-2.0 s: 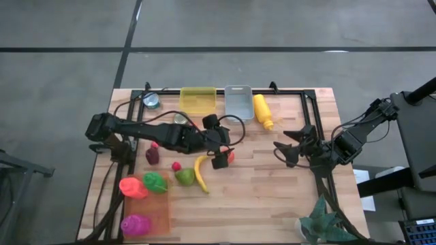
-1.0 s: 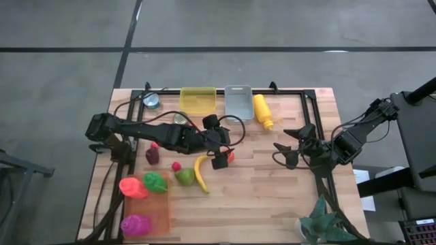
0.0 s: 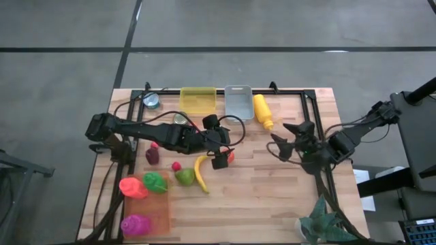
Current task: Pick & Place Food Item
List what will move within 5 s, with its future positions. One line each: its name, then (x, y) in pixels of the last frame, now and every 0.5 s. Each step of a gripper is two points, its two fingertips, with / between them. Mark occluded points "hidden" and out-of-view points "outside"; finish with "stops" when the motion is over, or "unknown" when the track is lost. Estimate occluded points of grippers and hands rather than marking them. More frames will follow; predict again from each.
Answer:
robot's right gripper: (271, 134)/(283, 125) (268, 125)/(282, 119) (265, 125)/(279, 119) (263, 127)/(277, 121) (263, 127)/(277, 122) (263, 128)/(276, 122) (262, 128)/(274, 122) (260, 129)/(272, 123) (260, 128)/(272, 121) stops

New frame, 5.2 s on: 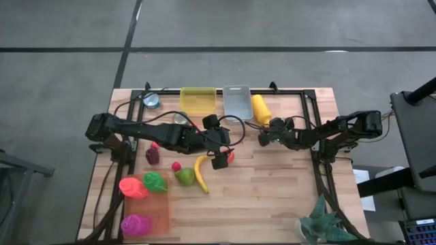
yellow mustard bottle: (262, 111) (259, 107) (257, 103) (251, 129) (246, 148) (232, 170) (225, 189) (224, 206) (234, 205) (235, 199) (235, 196)
robot's right gripper: (262, 127)/(270, 123) (262, 123)/(269, 119) (261, 124)/(267, 117) (260, 148)/(262, 140) (256, 166)/(257, 158) (244, 188)/(246, 179) (239, 204)/(240, 192) (243, 219)/(244, 206) (252, 218)/(255, 206) (252, 211)/(258, 200) (241, 205)/(248, 196)

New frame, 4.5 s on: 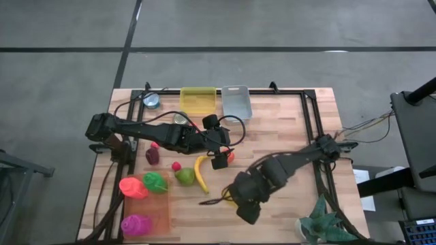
yellow mustard bottle: (235, 199) (235, 196) (236, 194) (236, 197) (234, 197) (241, 201) (246, 203) (244, 203) (243, 202) stops
robot's right gripper: (252, 211)/(258, 200) (241, 205)/(248, 196) (241, 203)/(249, 195) (242, 208)/(249, 200) (242, 209)/(249, 200) (249, 213)/(258, 206) (249, 212)/(257, 205) (247, 212)/(255, 204) stops

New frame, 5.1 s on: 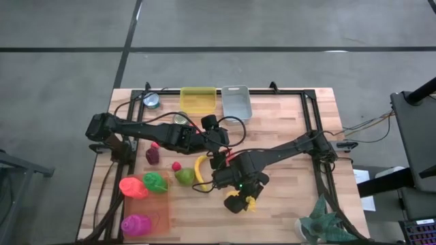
yellow mustard bottle: (240, 201) (238, 199) (236, 195) (243, 204) (248, 207) stops
robot's right gripper: (246, 210)/(254, 202) (244, 209)/(252, 201) (242, 206)/(249, 198) (248, 216)/(257, 209) (250, 215)/(259, 208) (249, 216)/(259, 208) (247, 217)/(260, 207) (247, 217)/(260, 207) (247, 216)/(260, 206) (249, 213)/(261, 202) (256, 212)/(263, 195)

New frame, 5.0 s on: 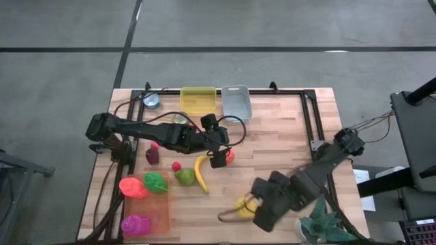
yellow mustard bottle: (245, 208) (245, 208) (245, 208) (245, 208) (245, 208) (245, 208) (244, 207) (243, 206) (244, 205) (238, 208) (227, 209)
robot's right gripper: (256, 212)/(263, 195) (262, 215)/(269, 195) (256, 220)/(262, 201) (253, 220)/(260, 201) (252, 221)/(259, 202) (246, 212)/(253, 195) (243, 211)/(250, 194) (240, 210)/(247, 193) (241, 207)/(245, 196) (237, 210)/(241, 198) (224, 211)/(227, 199)

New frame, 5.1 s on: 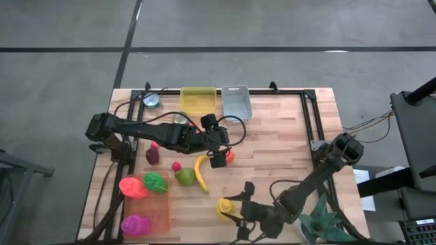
yellow mustard bottle: (225, 209) (211, 214) (198, 218) (191, 221) (191, 221) (184, 222) (175, 222) (171, 222) (164, 221) (159, 223) (159, 223)
robot's right gripper: (222, 212)/(224, 199) (212, 216)/(213, 202) (195, 225)/(193, 211) (187, 229)/(185, 215) (187, 229)/(185, 216) (183, 232)/(181, 218) (181, 235)/(178, 220) (178, 232)/(174, 218) (169, 232)/(166, 218) (164, 233)/(161, 219) (163, 232)/(160, 218)

